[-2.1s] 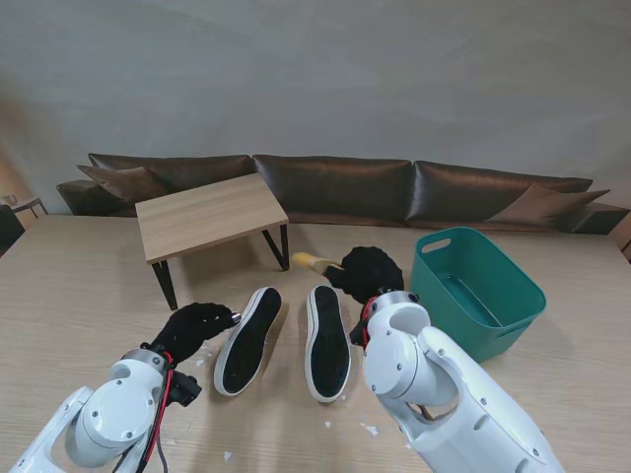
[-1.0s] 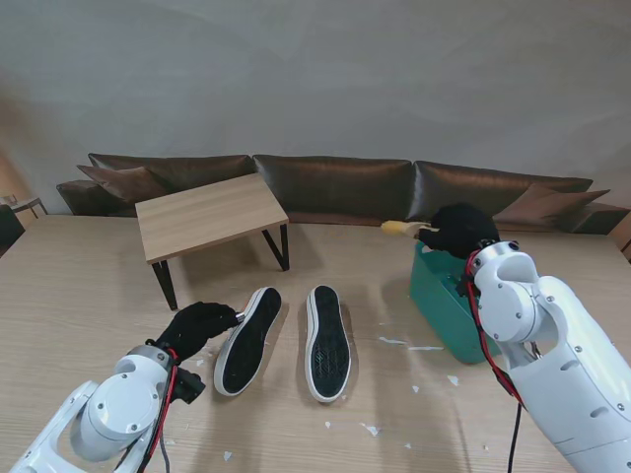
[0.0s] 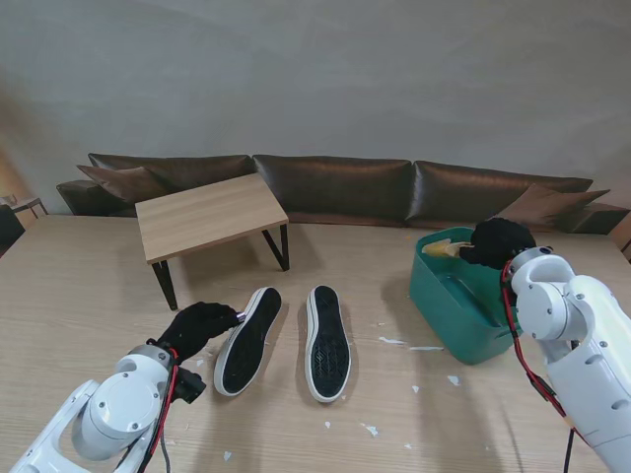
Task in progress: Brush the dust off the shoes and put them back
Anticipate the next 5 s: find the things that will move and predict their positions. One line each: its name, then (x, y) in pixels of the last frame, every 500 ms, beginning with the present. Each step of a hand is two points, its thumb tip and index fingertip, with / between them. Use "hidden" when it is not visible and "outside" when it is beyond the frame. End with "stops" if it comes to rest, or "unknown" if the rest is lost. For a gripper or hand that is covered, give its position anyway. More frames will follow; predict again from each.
wooden brush with yellow bristles: (451, 249) (452, 263) (455, 280) (468, 301) stops
left hand: (244, 316)/(236, 314) (244, 317)/(236, 315) (245, 317)/(237, 315) (246, 318)/(237, 315) (246, 318)/(237, 315) (247, 319)/(239, 316) (246, 320)/(235, 316) (241, 322)/(224, 315) (237, 324)/(214, 315) (246, 323)/(218, 313) (258, 320)/(229, 308)
right hand: (459, 252)/(471, 243) (454, 264)/(465, 256) (450, 274)/(460, 266) (452, 269)/(462, 261) (448, 260)/(458, 256) (429, 246)/(437, 240) (410, 248)/(416, 242) (389, 275)/(394, 268) (373, 298)/(377, 290) stops

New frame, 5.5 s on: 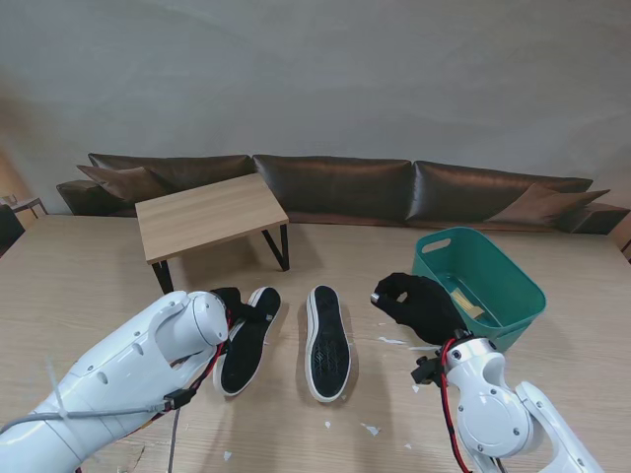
orange sneaker with black sole: (246, 343) (246, 343) (235, 347) (237, 329) (248, 313) (253, 314) (255, 311) (253, 309) (247, 311) (253, 310) (260, 309)
left hand: (269, 317)/(239, 304) (274, 321)/(244, 304) (261, 333)/(238, 310) (260, 330)/(246, 293) (270, 322)/(261, 277) (275, 326)/(269, 277) (272, 331)/(268, 280) (261, 333)/(258, 285) (244, 334)/(239, 292) (233, 332)/(228, 299) (229, 330)/(223, 300)
right hand: (373, 298)/(378, 290) (371, 299)/(376, 292) (364, 301)/(370, 294) (343, 292)/(346, 277) (301, 299)/(303, 262) (274, 309)/(279, 260) (264, 316)/(277, 270) (256, 323)/(271, 278) (245, 327)/(259, 281) (249, 324)/(262, 280) (253, 321)/(264, 280)

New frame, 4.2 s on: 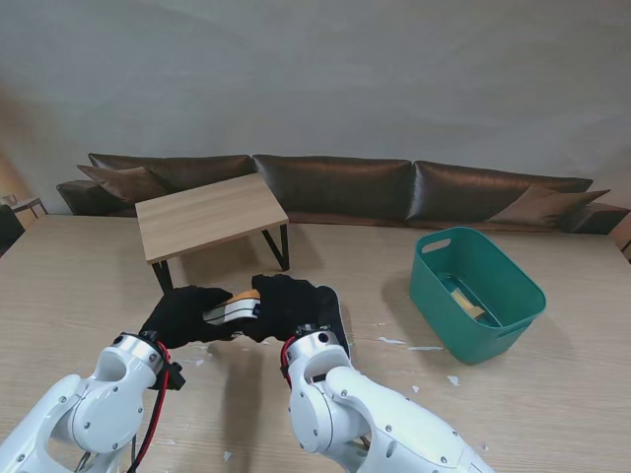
orange sneaker with black sole: (245, 311) (258, 309) (260, 315) (254, 351) (246, 374) (240, 380) (234, 387) stops
left hand: (237, 334)/(232, 296) (231, 331)/(226, 302) (228, 328)/(221, 300) (229, 324)/(219, 302) (231, 322)/(219, 305) (232, 321)/(220, 306) (232, 321)/(220, 307) (234, 321)/(222, 308) (236, 323)/(224, 309) (239, 325)/(228, 310) (251, 343)/(242, 324)
right hand: (241, 328)/(253, 283) (254, 321)/(267, 279) (252, 331)/(261, 290) (251, 390)/(250, 343) (247, 424)/(242, 374) (250, 436)/(237, 386) (253, 448)/(233, 398) (253, 453)/(233, 403) (249, 441)/(234, 393) (248, 413)/(244, 369) (276, 366)/(277, 326)

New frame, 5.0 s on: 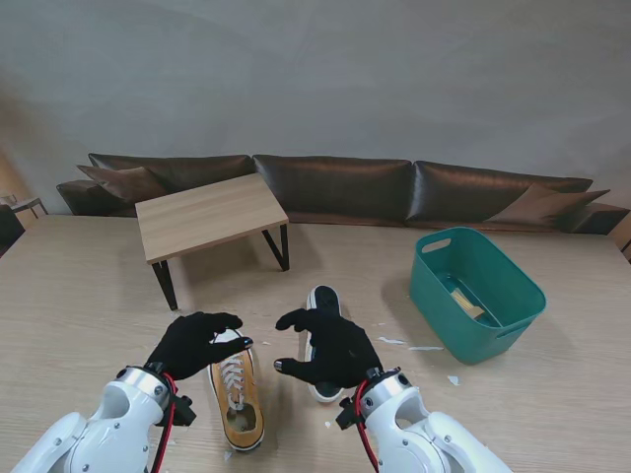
orange sneaker with black sole: (236, 389) (236, 389) (236, 389) (236, 389) (236, 389) (236, 389) (236, 388) (236, 386) (234, 383) (233, 378) (234, 369)
left hand: (251, 343)/(242, 324) (242, 395)/(243, 373) (246, 421)/(251, 402) (251, 428)/(249, 414) (251, 435)/(249, 418) (248, 445)/(249, 421) (244, 451)/(251, 420) (243, 453)/(254, 417) (245, 449)/(255, 414) (229, 442)/(246, 410) (215, 423)/(236, 392)
right hand: (276, 366)/(277, 326) (296, 343)/(299, 310) (300, 335)/(304, 305) (301, 335)/(305, 307) (301, 335)/(306, 308) (301, 336)/(307, 309) (301, 335)/(308, 309) stops

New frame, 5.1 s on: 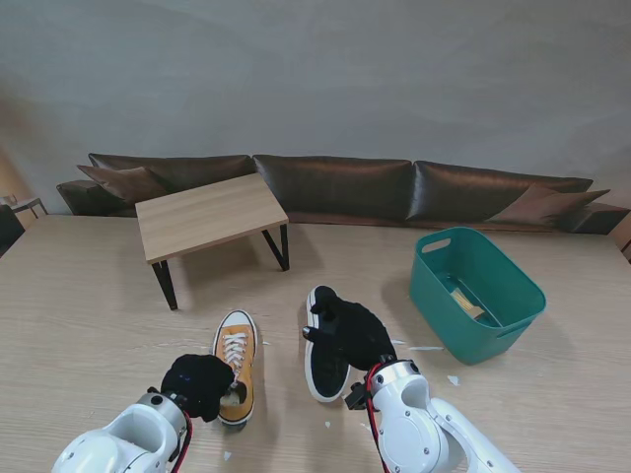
left hand: (212, 419)/(235, 388) (219, 417)/(239, 384) (228, 427)/(246, 390) (243, 434)/(249, 398) (249, 436)/(252, 398) (250, 437)/(250, 398) (239, 441)/(241, 400) (226, 445)/(231, 403) (221, 448)/(228, 406) (217, 451)/(225, 409) (208, 439)/(222, 396)

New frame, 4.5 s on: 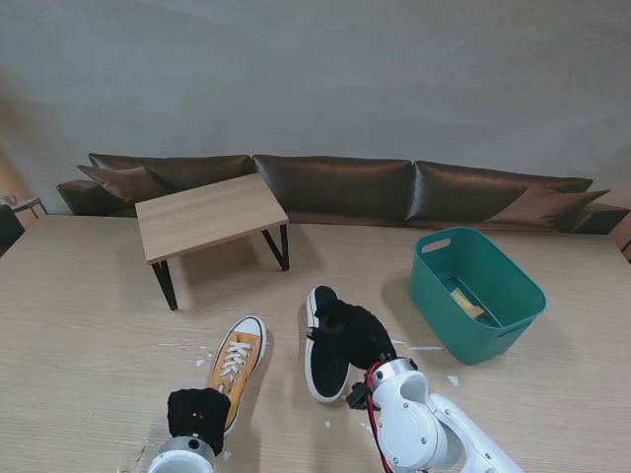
orange sneaker with black sole: (231, 376) (233, 365) (235, 354) (234, 337) (235, 300) (228, 263) (216, 230) (194, 211) (181, 203) (174, 205) (170, 211)
left hand: (217, 451)/(225, 409) (208, 439)/(222, 396) (199, 426)/(220, 382) (194, 408)/(217, 365) (193, 371)/(216, 331) (188, 332)/(207, 293) (181, 296)/(195, 258) (163, 272)/(176, 237) (158, 259)/(167, 221) (155, 254)/(161, 217) (152, 253)/(157, 217)

